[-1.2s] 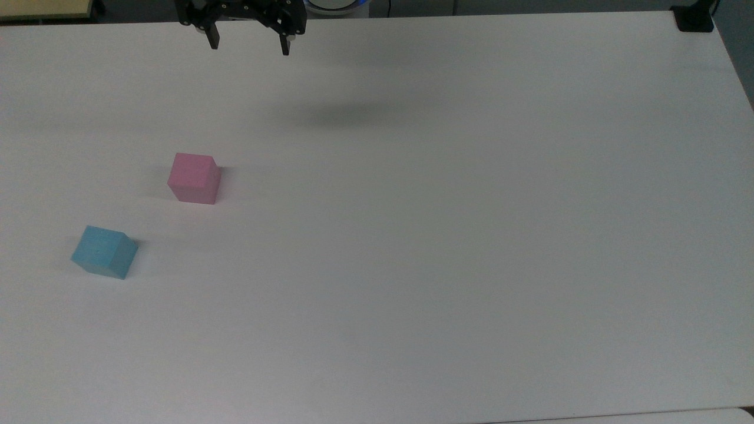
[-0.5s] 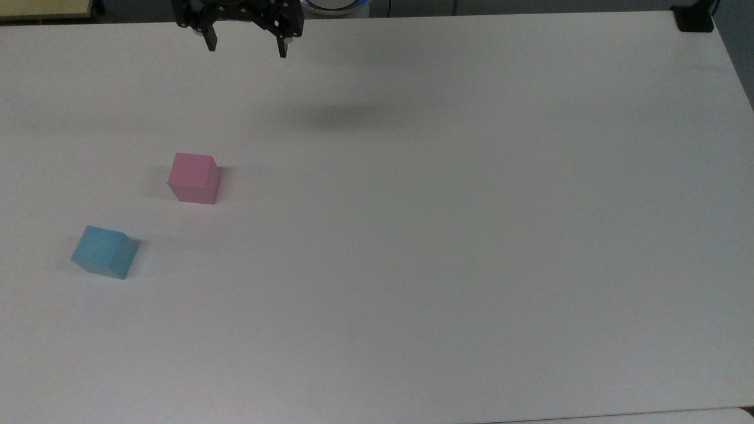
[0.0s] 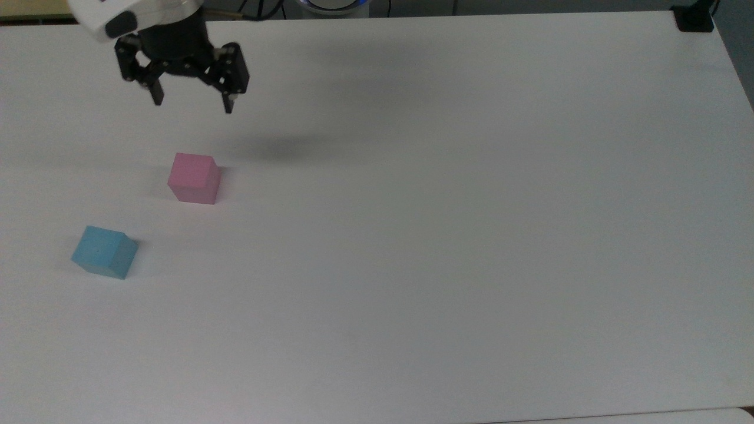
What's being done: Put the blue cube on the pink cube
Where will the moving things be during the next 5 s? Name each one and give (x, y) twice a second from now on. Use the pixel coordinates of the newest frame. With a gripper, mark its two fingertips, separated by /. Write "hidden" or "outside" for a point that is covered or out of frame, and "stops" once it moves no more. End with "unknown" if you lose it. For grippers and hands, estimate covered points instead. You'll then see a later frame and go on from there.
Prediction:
blue cube: (104, 252) (104, 252) (104, 252) (104, 252) (104, 252) (85, 246) (114, 211) (180, 163) (191, 161) stops
gripper: (163, 100)/(227, 107) (81, 164)/(139, 179) (60, 212)/(111, 232) (71, 236)/(121, 255) (75, 239)/(125, 258) (75, 247)/(109, 260) (86, 198)/(125, 209) (162, 160)/(199, 165) (174, 161)/(210, 165) (168, 162)/(203, 166) (155, 149)/(209, 156)

